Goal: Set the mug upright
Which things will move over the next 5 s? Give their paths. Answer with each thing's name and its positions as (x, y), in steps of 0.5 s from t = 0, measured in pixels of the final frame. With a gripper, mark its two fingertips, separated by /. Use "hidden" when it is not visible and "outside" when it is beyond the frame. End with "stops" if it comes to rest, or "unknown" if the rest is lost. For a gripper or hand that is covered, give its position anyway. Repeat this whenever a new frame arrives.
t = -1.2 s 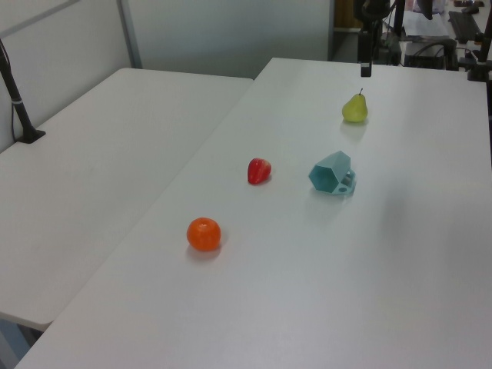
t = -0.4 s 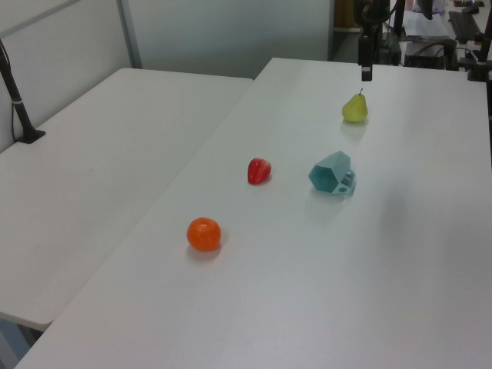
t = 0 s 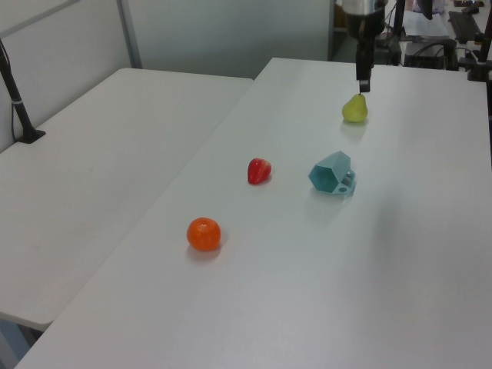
teal hexagonal mug: (332, 174) (332, 174) (332, 174) (332, 174) (332, 173) (333, 171) (336, 161) (336, 158) (324, 174) (319, 185) (318, 186)
gripper: (369, 69)/(365, 91) (353, 105)/(350, 137) (340, 137)/(336, 172) (334, 149)/(328, 182) (335, 151)/(331, 172) (338, 155)/(336, 163) (342, 150)/(341, 154) (348, 138)/(348, 141) (323, 164)/(322, 167) (316, 177)/(317, 180) (319, 160)/(318, 175)

